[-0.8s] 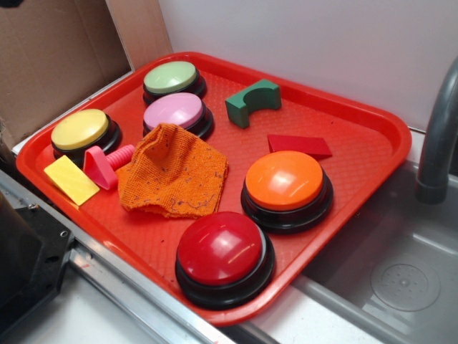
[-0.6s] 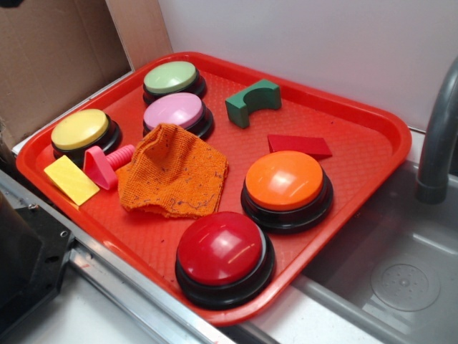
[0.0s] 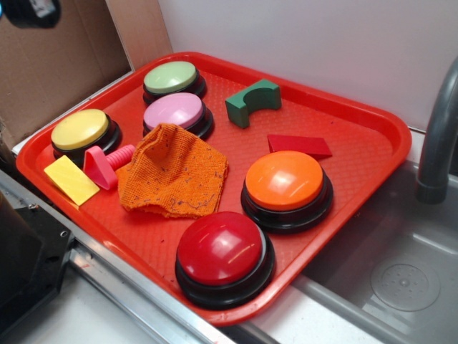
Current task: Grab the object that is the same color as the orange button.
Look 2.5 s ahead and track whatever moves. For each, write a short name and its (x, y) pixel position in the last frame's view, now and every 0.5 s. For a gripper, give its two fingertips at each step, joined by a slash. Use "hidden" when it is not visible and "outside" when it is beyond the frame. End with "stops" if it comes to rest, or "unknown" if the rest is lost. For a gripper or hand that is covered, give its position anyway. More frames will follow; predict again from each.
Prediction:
orange cloth: (173, 173) (173, 173) (173, 173) (154, 142) (134, 111) (115, 79)
robot's right gripper: (3, 21)/(52, 24) (65, 78)/(120, 75) (136, 134)/(188, 128) (167, 172)/(215, 170) (159, 146)/(185, 146) (120, 55)/(134, 56)

